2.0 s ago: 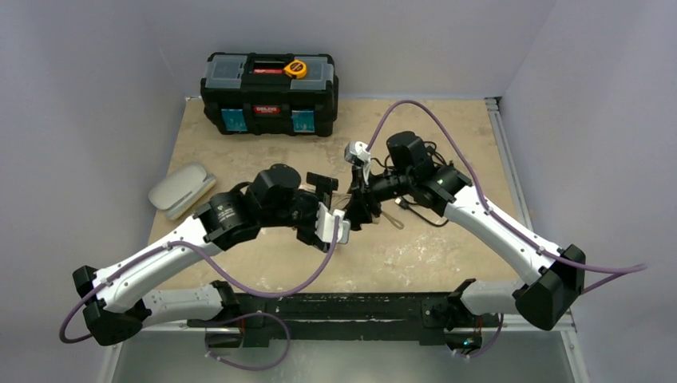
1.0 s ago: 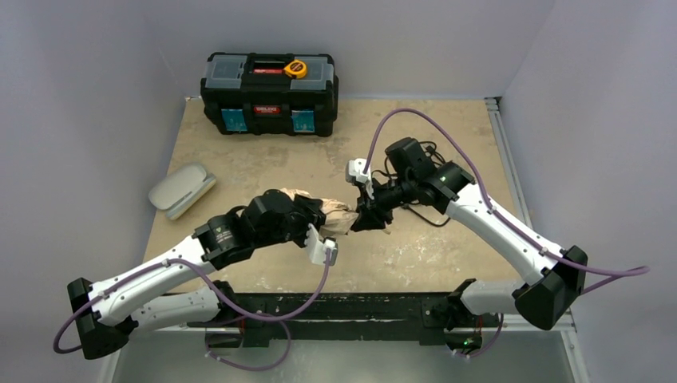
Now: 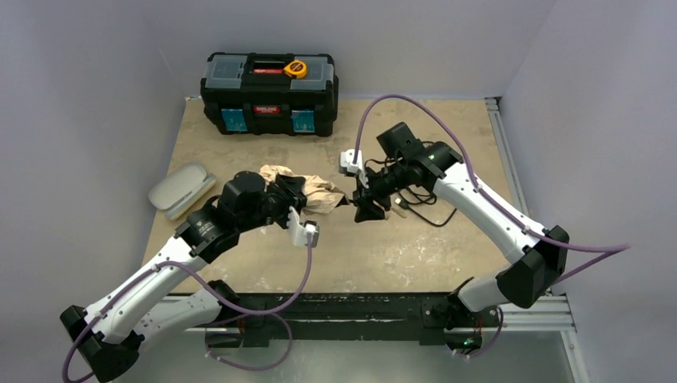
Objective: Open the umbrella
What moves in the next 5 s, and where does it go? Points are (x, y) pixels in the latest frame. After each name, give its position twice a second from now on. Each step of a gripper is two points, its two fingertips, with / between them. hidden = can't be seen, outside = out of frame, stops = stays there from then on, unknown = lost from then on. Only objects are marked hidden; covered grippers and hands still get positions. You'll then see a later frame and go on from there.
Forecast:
beige and black folding umbrella: (306, 191) (282, 182) (272, 176) (285, 175) (296, 170) (340, 145) (293, 168) (297, 174) (285, 186) (293, 210) (320, 210)
robot's left gripper: (304, 181)/(302, 192) (256, 161)/(256, 172) (232, 149)/(234, 160) (265, 162)/(265, 173) (271, 142)/(272, 158) (205, 80)/(237, 105) (307, 145)/(311, 185) (339, 164)/(338, 165) (323, 172)/(323, 172) (307, 157)/(307, 157) (328, 132)/(328, 132)
robot's right gripper: (355, 219)/(354, 207) (405, 229)/(405, 228) (411, 233)/(411, 222) (371, 205)/(372, 179) (376, 221)/(376, 211) (378, 172)/(380, 171) (365, 202)/(364, 197) (365, 203)/(364, 198) (367, 204)/(372, 178) (419, 103)/(449, 79) (360, 139)/(374, 108)

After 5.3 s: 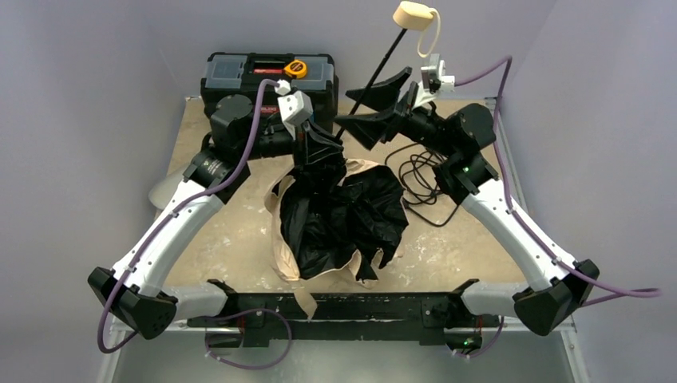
beige and black folding umbrella: (340, 210) (364, 224) (371, 232) (368, 224) (352, 211) (341, 210) (335, 211) (326, 197) (326, 190) (308, 190) (280, 192)
robot's left gripper: (342, 145)/(342, 146) (299, 155)/(311, 179) (324, 187)/(330, 205) (275, 163)/(275, 163) (241, 166)/(250, 168) (307, 161)/(314, 178) (346, 173)/(350, 185) (345, 167)/(346, 170) (339, 156)/(343, 166) (331, 154)/(333, 162) (324, 158)/(324, 159)
robot's right gripper: (337, 119)/(345, 96) (348, 134)/(348, 134) (344, 145)/(344, 145) (361, 155)/(361, 154) (363, 143)/(363, 143) (352, 139)/(352, 138) (354, 133)/(354, 133) (351, 121)/(351, 120) (355, 113)/(355, 113) (356, 104)/(356, 103) (355, 106)/(355, 106)

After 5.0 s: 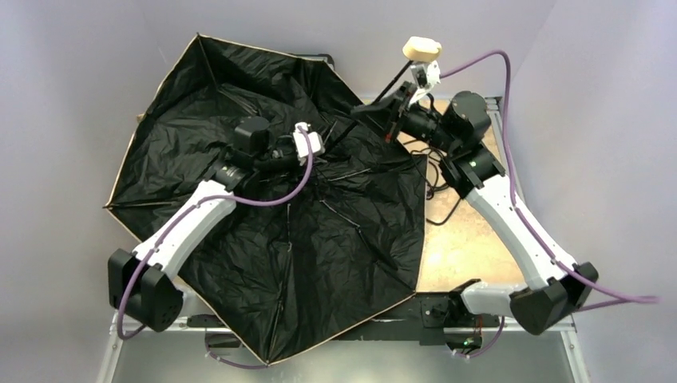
beige and black folding umbrella: (277, 193) (199, 158) (191, 135) (207, 108) (209, 97) (209, 93) (203, 96) (212, 97) (234, 92) (236, 83) (245, 92)
robot's left gripper: (322, 158)/(322, 159) (268, 139)/(269, 140) (267, 112)/(268, 114) (265, 96)/(265, 97) (266, 99)/(266, 101) (273, 100)/(273, 101) (266, 95)/(266, 96) (275, 84)/(274, 86) (266, 63)/(266, 66) (268, 45)/(268, 47) (245, 75)/(245, 77)
robot's right gripper: (355, 112)/(356, 110) (393, 168)/(414, 134) (395, 164)/(417, 125) (397, 223)/(406, 184) (385, 183)/(394, 147) (340, 209)/(345, 188) (355, 221)/(355, 221) (363, 223)/(363, 223) (365, 206)/(365, 206) (364, 190)/(364, 189) (352, 204)/(354, 195)

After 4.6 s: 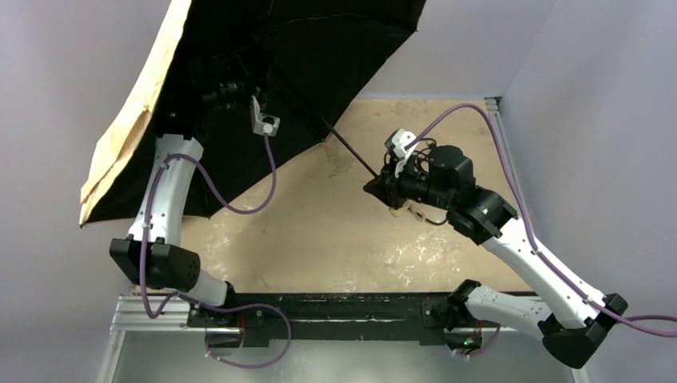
beige and black folding umbrella: (235, 80) (249, 95) (272, 108) (287, 99) (368, 40) (491, 21) (483, 61) (472, 113) (461, 142) stops
robot's left gripper: (267, 50)/(267, 52) (244, 73)/(244, 75) (275, 78)/(274, 79) (300, 84)/(298, 90) (306, 135)/(308, 146) (291, 149)/(293, 168) (287, 143)/(290, 167) (273, 141)/(278, 169) (266, 153)/(273, 184) (247, 159)/(268, 190) (232, 177)/(261, 179)
robot's right gripper: (364, 190)/(365, 190) (351, 210)/(355, 196) (332, 201)/(339, 179) (322, 171)/(322, 171) (367, 109)/(367, 109) (439, 62)/(439, 62) (427, 95)/(428, 95) (413, 115)/(436, 122) (413, 154)/(434, 159) (363, 203)/(383, 193) (332, 194)/(355, 177)

